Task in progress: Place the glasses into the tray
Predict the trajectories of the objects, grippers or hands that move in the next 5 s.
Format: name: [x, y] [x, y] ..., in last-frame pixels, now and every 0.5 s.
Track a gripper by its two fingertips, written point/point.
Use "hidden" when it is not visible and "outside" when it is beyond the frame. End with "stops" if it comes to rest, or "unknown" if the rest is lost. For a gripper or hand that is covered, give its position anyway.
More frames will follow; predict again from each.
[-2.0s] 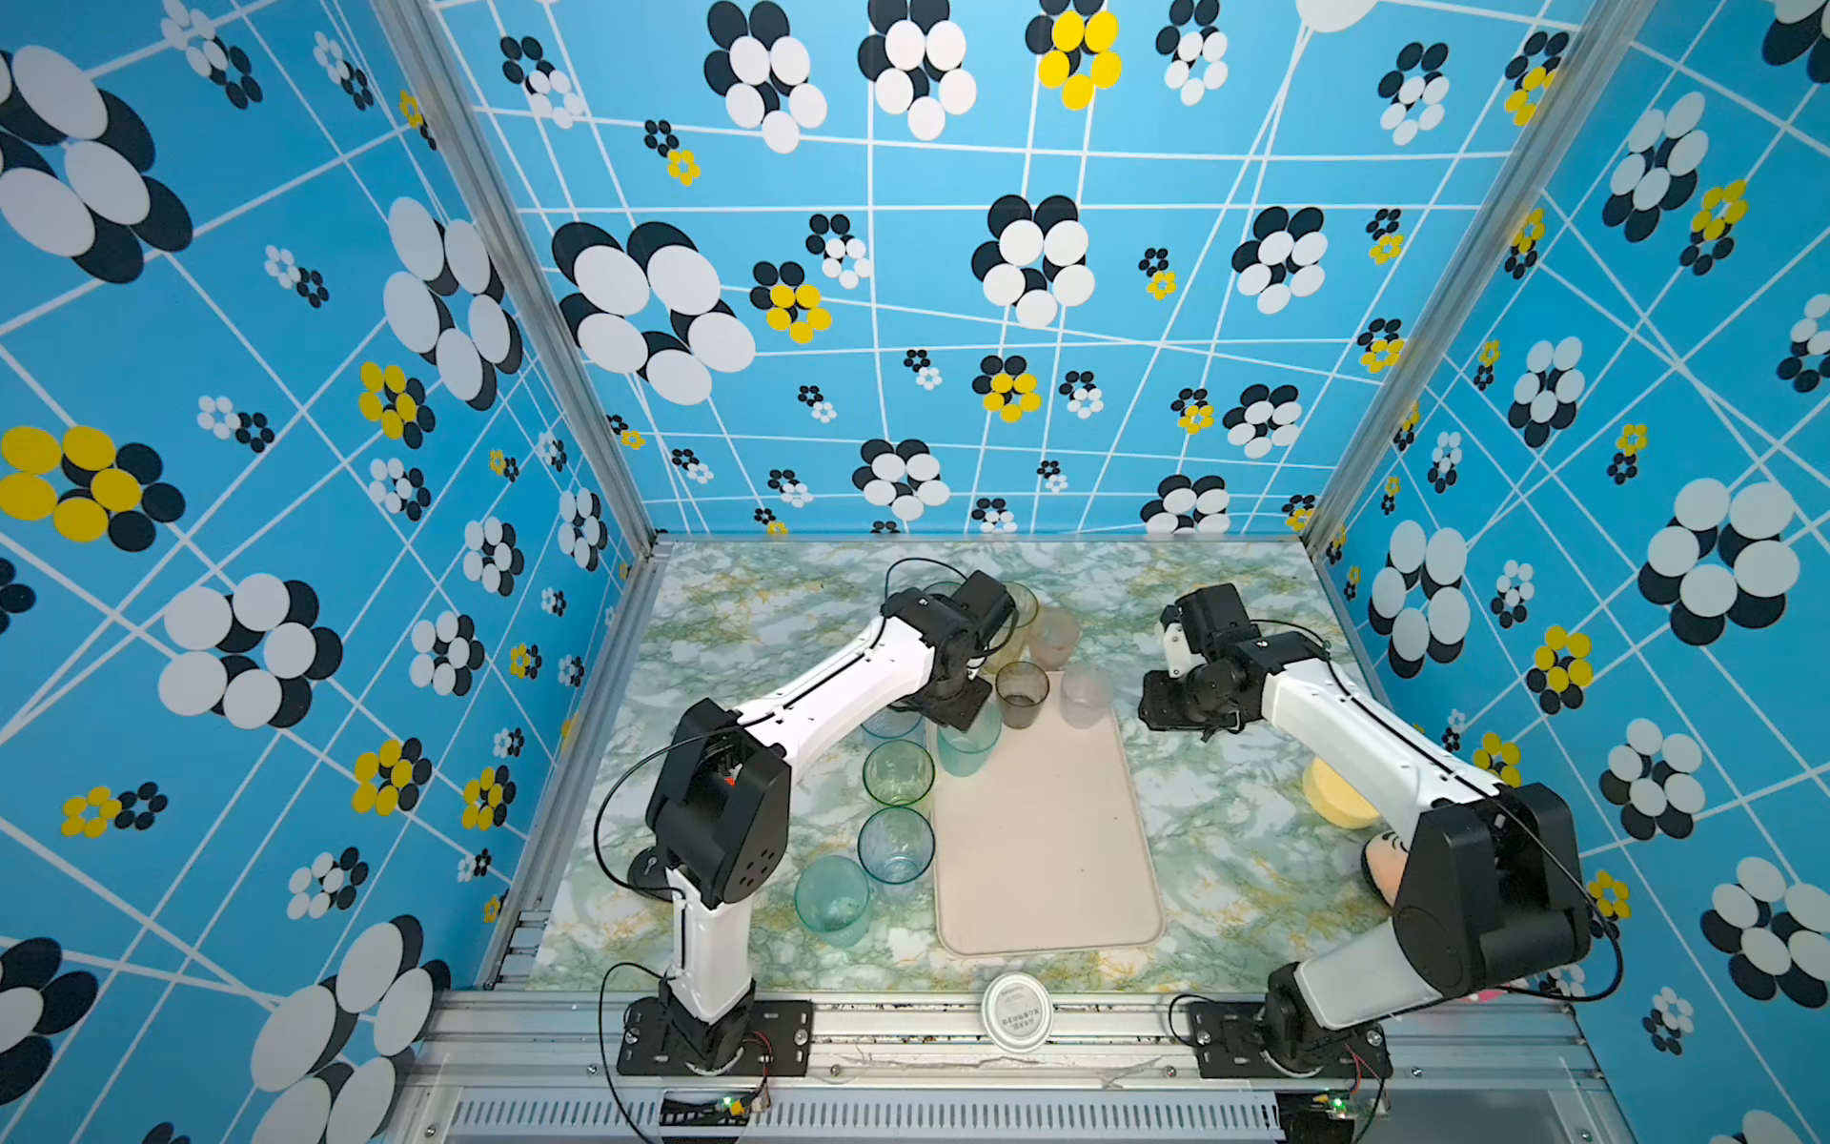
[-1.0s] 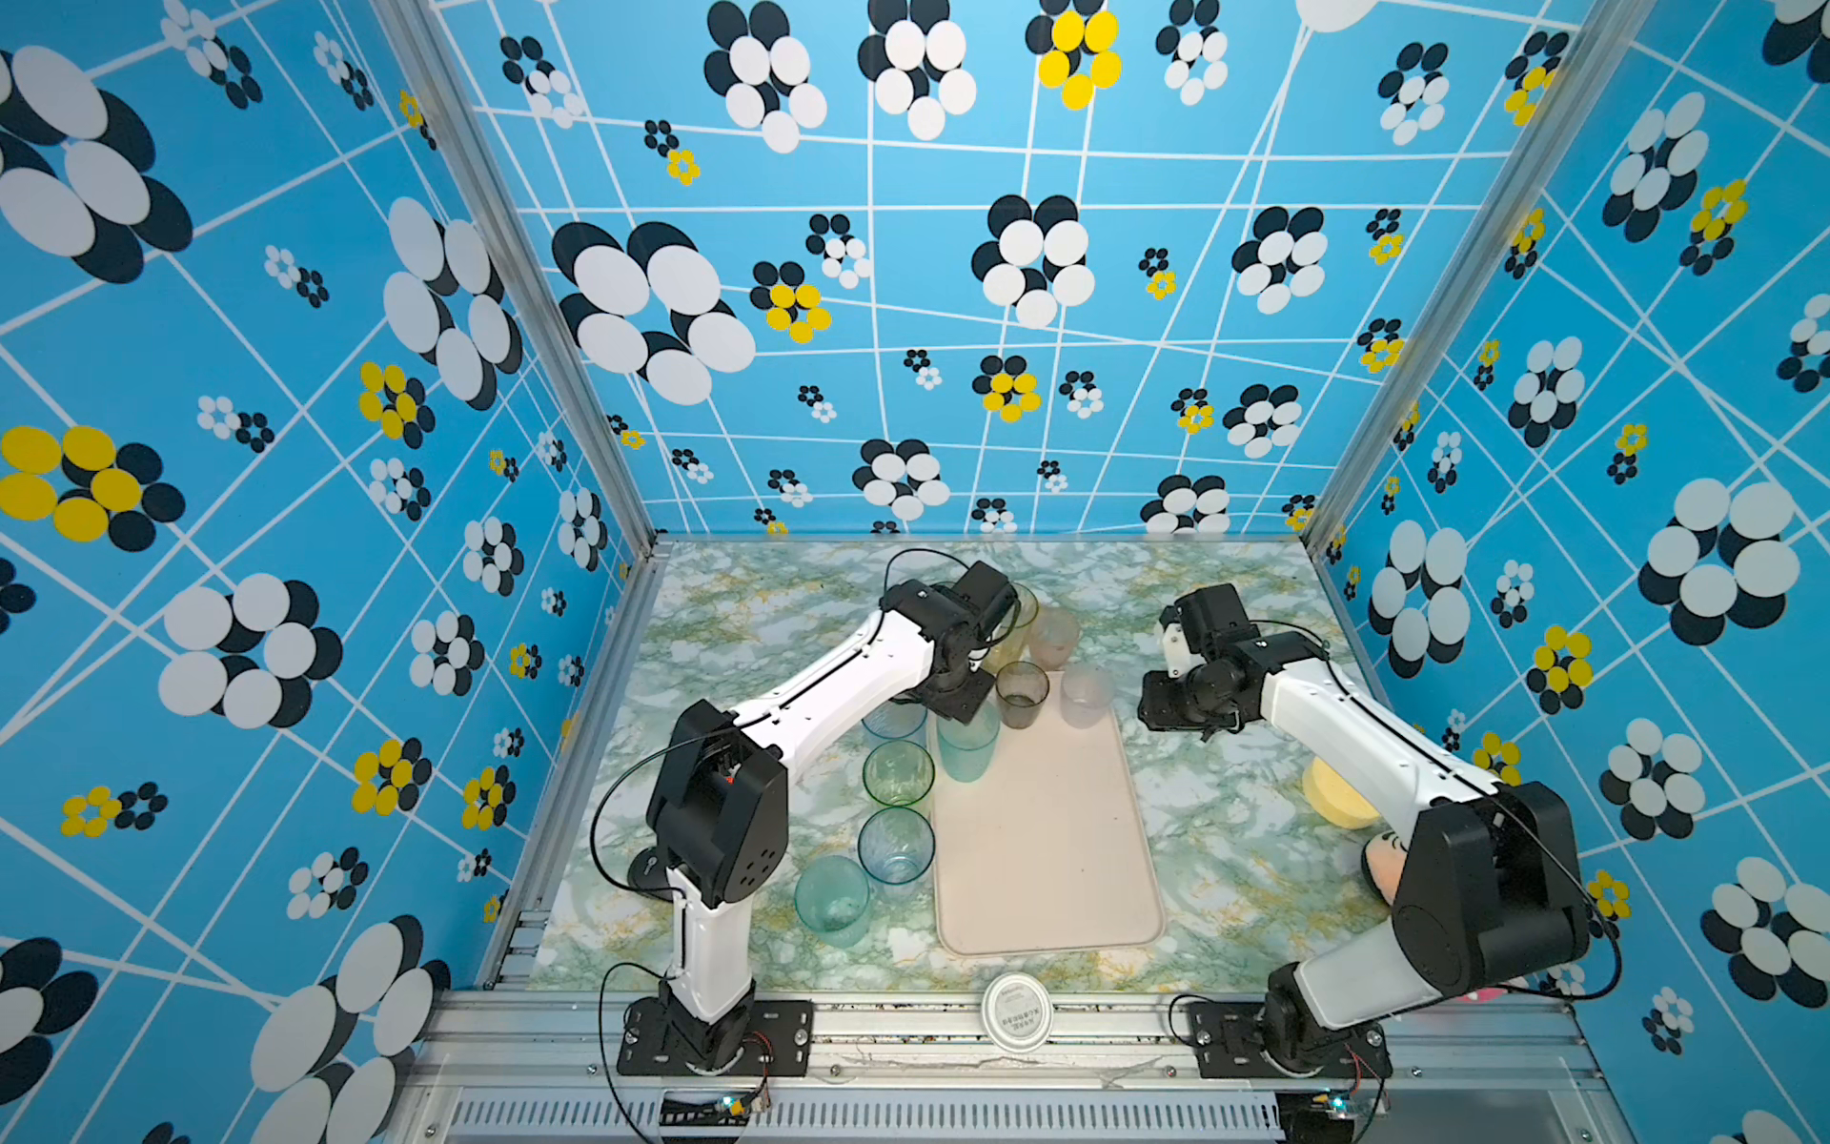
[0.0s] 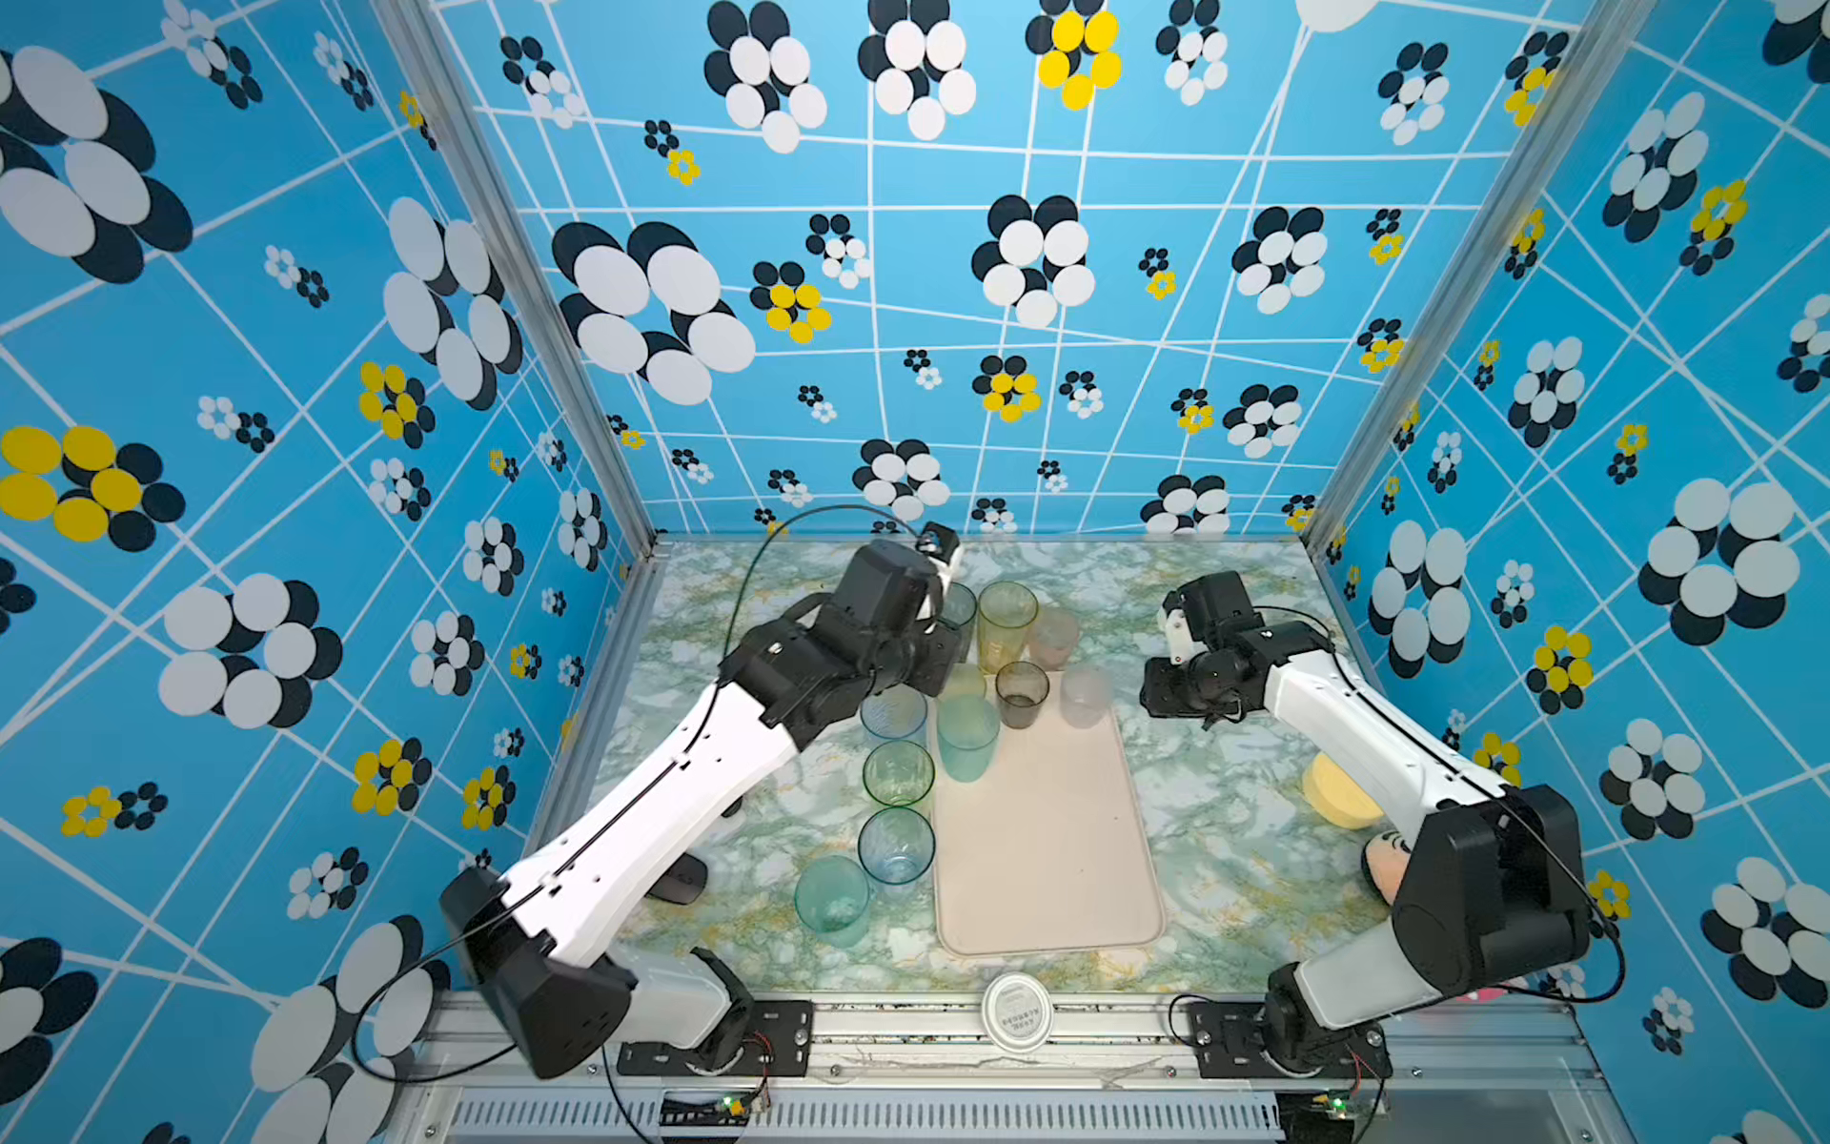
pink glass: [1052, 638] [1052, 638] [1052, 638] [1052, 638] [1052, 638] [1052, 638] [1052, 638] [1060, 632] [1102, 614] [1142, 638] [1129, 731]
robot's left gripper: [932, 621]/[942, 625] [783, 668]/[796, 668] [755, 673]/[769, 671] [751, 688]/[765, 685] [754, 691]/[768, 688] [753, 694]/[767, 692] [752, 694]/[765, 691] [753, 696]/[766, 693] [755, 699]/[767, 696] [797, 701]/[809, 700] [816, 690]/[829, 690]
robot's right gripper: [1142, 698]/[1172, 699] [1138, 639]/[1168, 640] [1119, 591]/[1146, 591] [1087, 606]/[1108, 605] [1076, 621]/[1093, 619] [1074, 627]/[1085, 625] [1076, 633]/[1079, 633] [1079, 632]/[1082, 631] [1123, 600]/[1126, 600] [1204, 631]/[1208, 631] [1171, 726]/[1174, 725]

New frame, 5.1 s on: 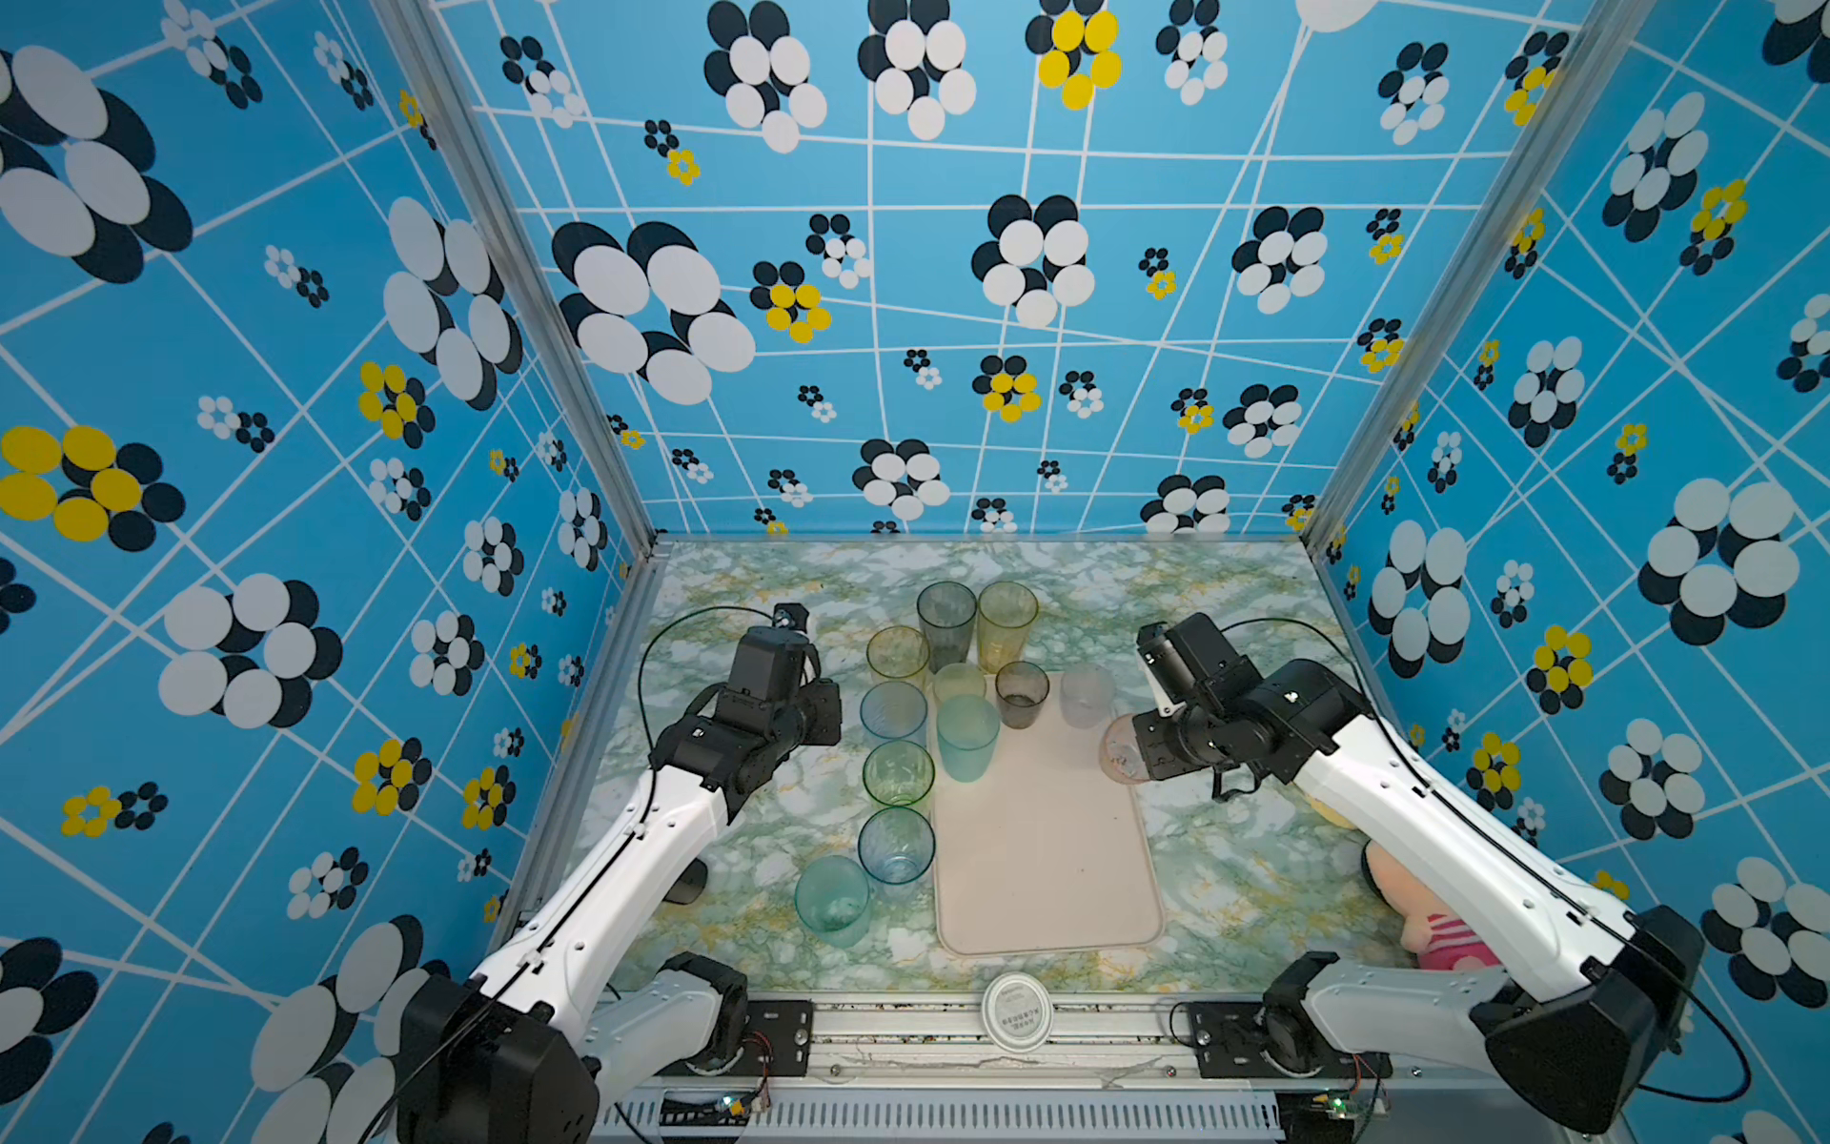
pink glass: [1127, 749] [1084, 757] [1062, 750] [1074, 746] [1099, 747] stops
robot's left gripper: [816, 691]/[829, 691] [812, 695]/[826, 695] [808, 700]/[823, 700] [808, 701]/[822, 701] [806, 701]/[821, 702] [802, 705]/[817, 705] [797, 711]/[813, 711] [793, 715]/[810, 715] [791, 721]/[808, 722] [779, 730]/[796, 730] [785, 795]/[802, 795]
robot's right gripper: [1157, 742]/[1161, 741] [1102, 757]/[1105, 756] [1075, 745]/[1078, 744] [1108, 742]/[1111, 742] [1123, 745]/[1126, 744] [1128, 744]/[1130, 744] [1125, 746]/[1133, 745] [1122, 747]/[1135, 746] [1121, 746]/[1141, 744] [1151, 711]/[1183, 709] [1145, 736]/[1179, 734]

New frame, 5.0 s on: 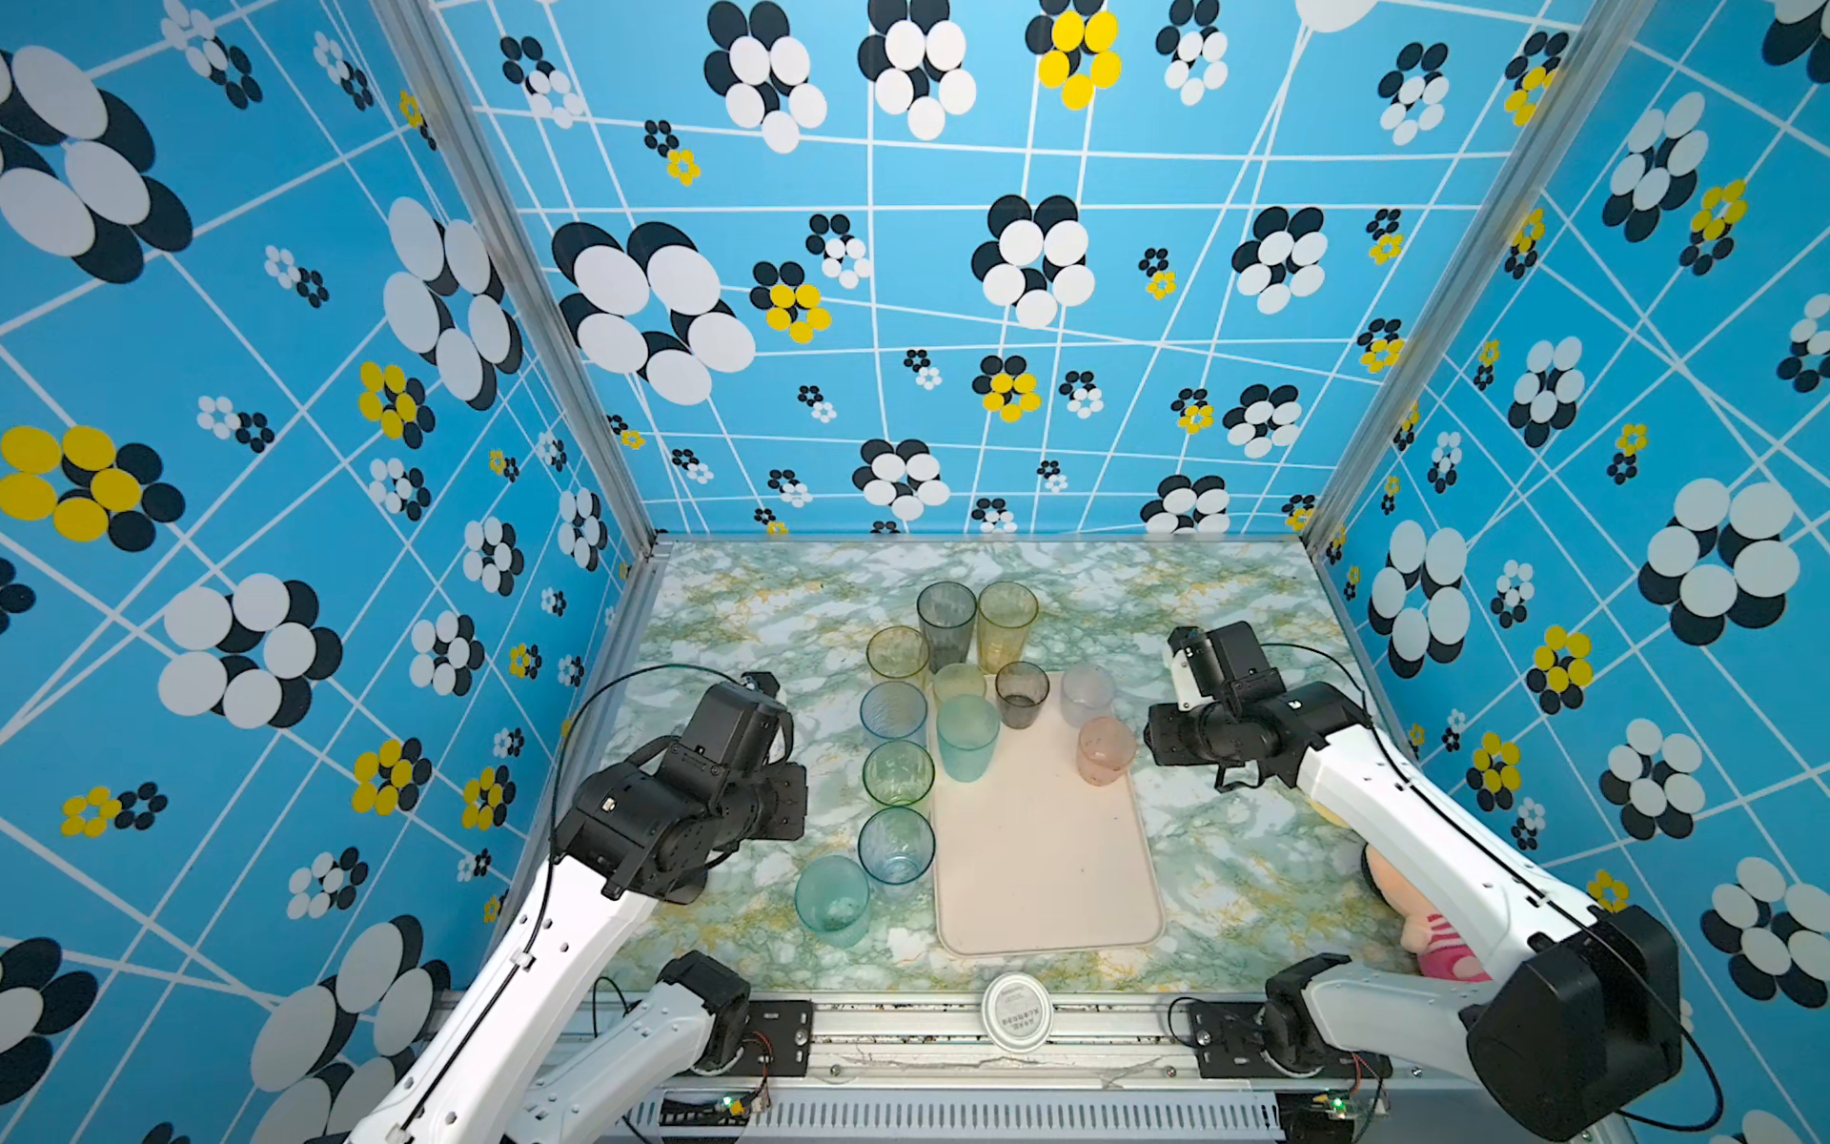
teal frosted glass: [832, 898] [832, 898] [832, 898] [832, 898] [832, 898] [834, 894] [834, 889] [830, 887] [809, 877] [849, 807] [1004, 686]
robot's left gripper: [785, 791]/[802, 791] [784, 840]/[802, 838] [789, 868]/[805, 866] [794, 882]/[809, 879] [799, 880]/[812, 878] [803, 883]/[810, 882] [807, 885]/[810, 885] [805, 885]/[807, 885] [778, 895]/[780, 895] [776, 784]/[778, 784] [970, 659]/[972, 660]
robot's right gripper: [1146, 736]/[1180, 735] [1137, 733]/[1170, 731] [1133, 734]/[1166, 732] [1130, 732]/[1163, 731] [1130, 738]/[1162, 736] [1129, 739]/[1162, 738] [1128, 741]/[1161, 740] [1126, 742]/[1158, 741] [1126, 743]/[1158, 742] [1137, 718]/[1162, 716] [1148, 669]/[1166, 666]

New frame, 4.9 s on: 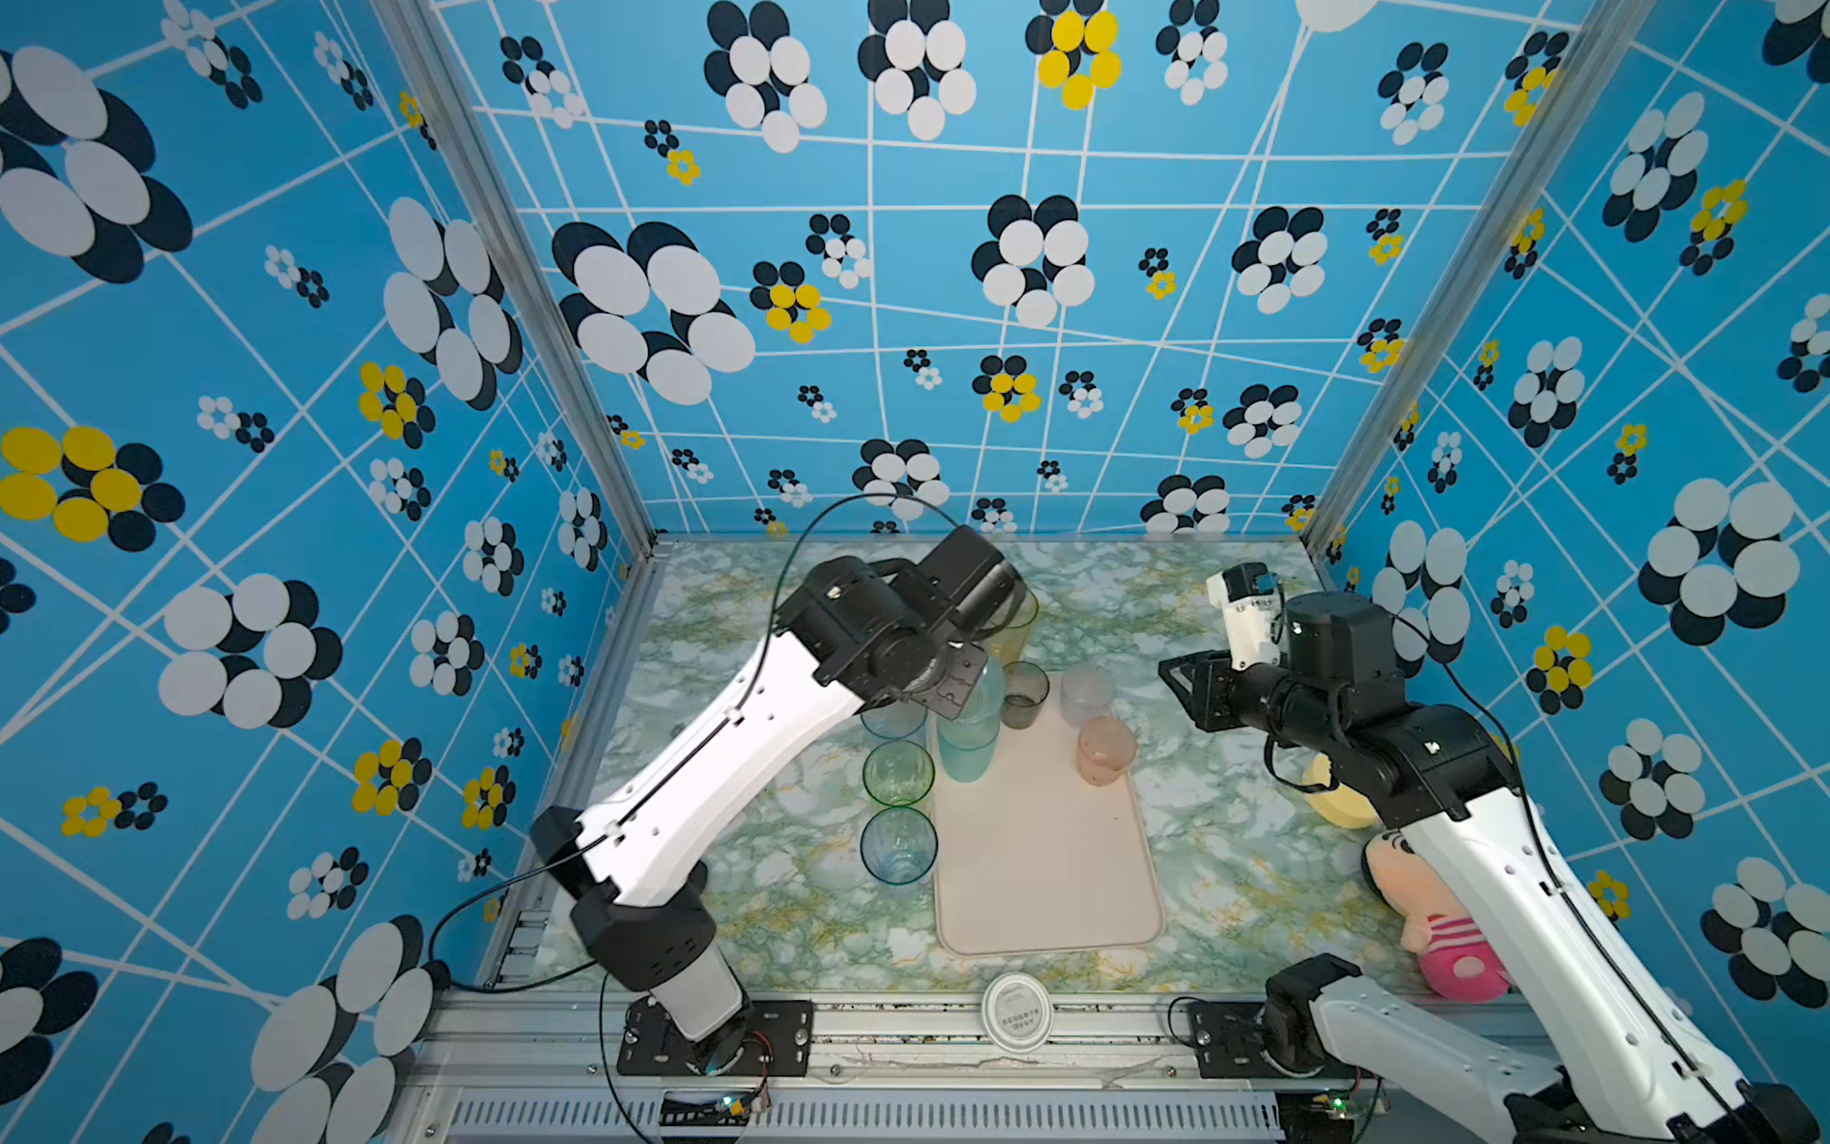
teal frosted glass: [969, 689] [1026, 684] [1053, 682] [1071, 681] [1074, 682] [1070, 687] [1058, 706] [1048, 721] [1041, 732] stops
robot's left gripper: [936, 665]/[938, 665] [1026, 644]/[1028, 645] [1046, 651]/[1048, 652] [1053, 653]/[1055, 654] [1055, 642]/[1067, 651] [1006, 615]/[1032, 631] [824, 660]/[851, 664] stops
robot's right gripper: [1159, 668]/[1179, 666] [1094, 691]/[1113, 686] [1089, 679]/[1108, 674] [1100, 670]/[1106, 669] [1104, 669]/[1106, 668] [1098, 674]/[1099, 674] [1088, 687]/[1090, 686] [1074, 701]/[1076, 701] stops

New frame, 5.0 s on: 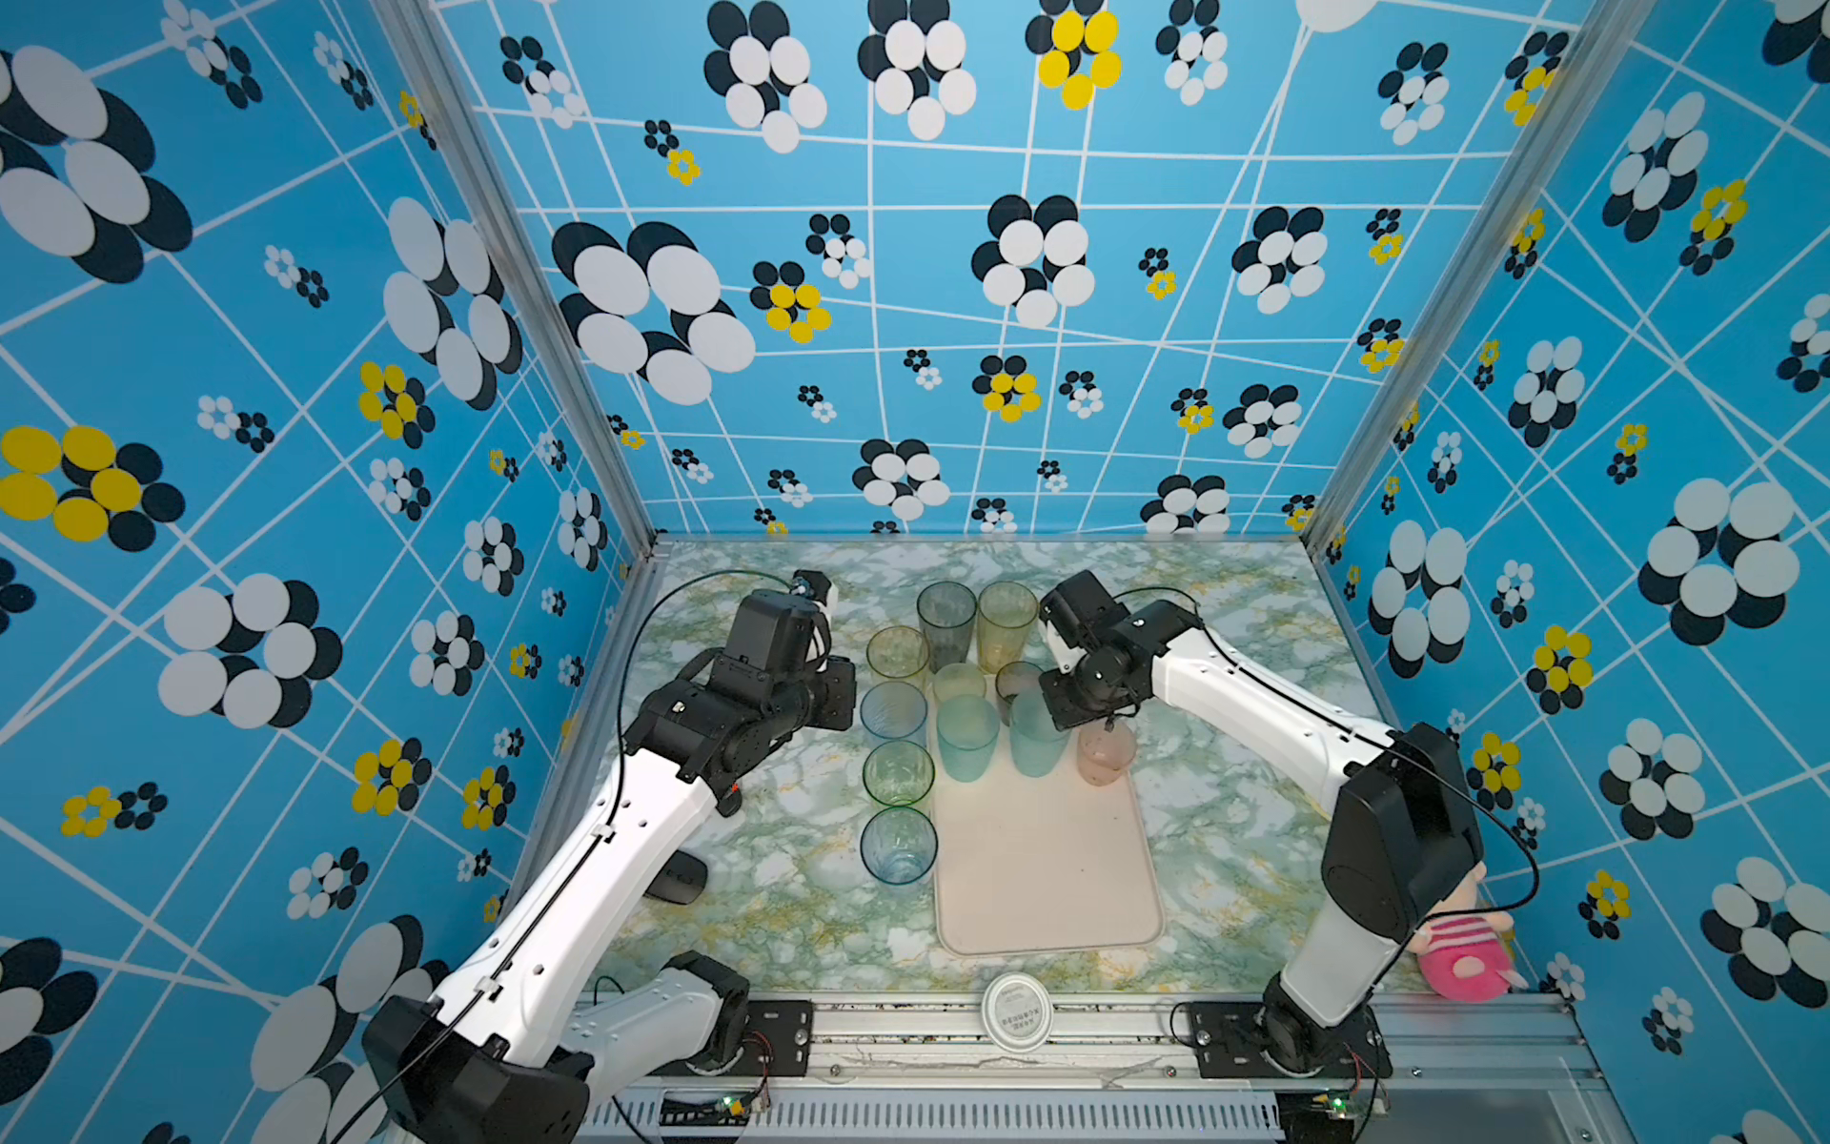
robot's left gripper: [830, 671]/[854, 674] [830, 671]/[854, 674] [831, 672]/[855, 674] [831, 672]/[855, 674] [831, 672]/[855, 674] [831, 673]/[855, 675] [829, 679]/[853, 681] [828, 694]/[847, 696] [808, 704]/[826, 705] [768, 681]/[790, 680] [762, 681]/[786, 681]
robot's right gripper: [1065, 708]/[1066, 708] [1064, 706]/[1066, 706] [1065, 711]/[1066, 710] [1065, 712]/[1066, 711] [1064, 712]/[1066, 712] [1060, 713]/[1069, 710] [1059, 711]/[1073, 707] [1071, 689]/[1091, 683] [1033, 760]/[1049, 749] [954, 841]/[969, 826] [926, 833]/[940, 822]

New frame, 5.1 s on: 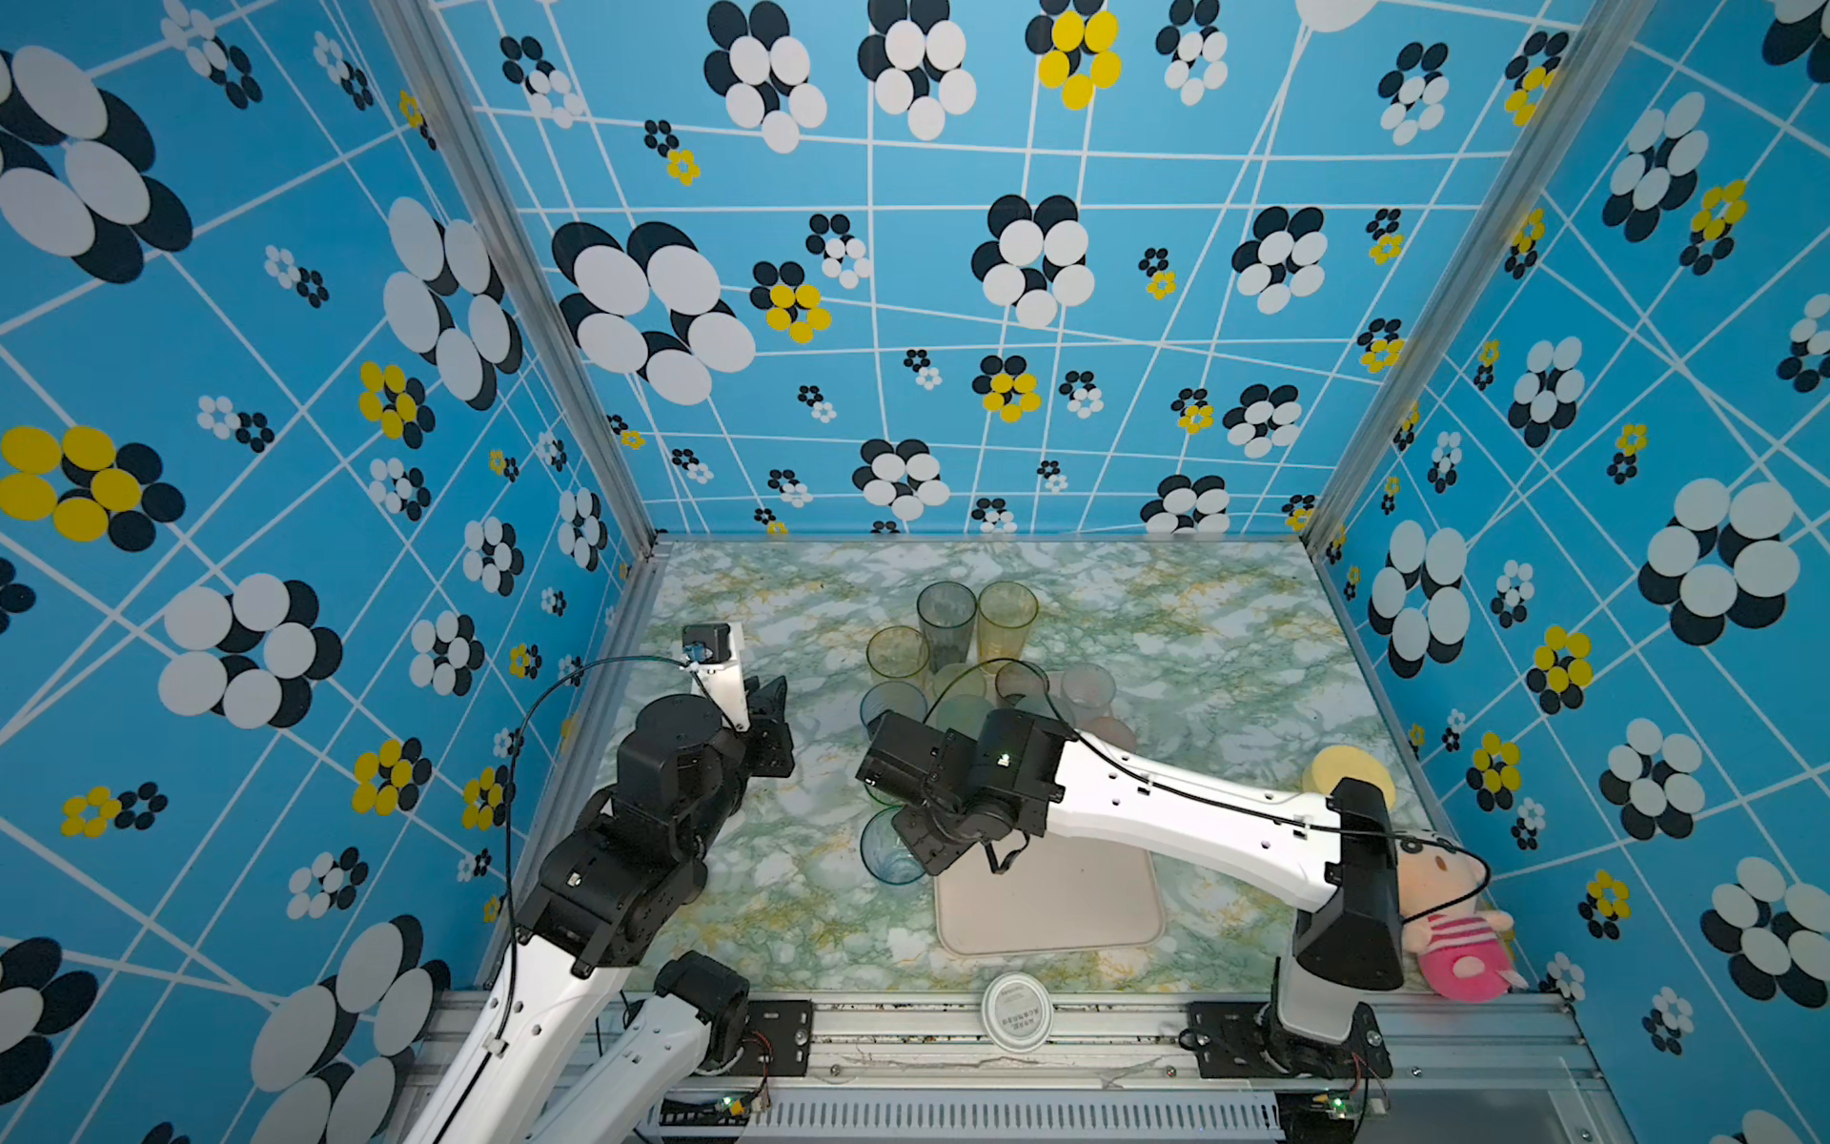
clear blue glass: [898, 849] [898, 849] [898, 849] [900, 849] [902, 853] [907, 858] [927, 850] [961, 830] [994, 811] [993, 803] [984, 798]
robot's right gripper: [926, 832]/[939, 821] [932, 824]/[945, 814] [929, 832]/[942, 822] [928, 833]/[939, 825] [931, 833]/[933, 831] [931, 837]/[933, 835] [956, 843]/[957, 842] [1010, 820]/[1012, 818] [1034, 782]/[1036, 781] [1012, 781]/[1014, 780] [1001, 774]/[1002, 772]

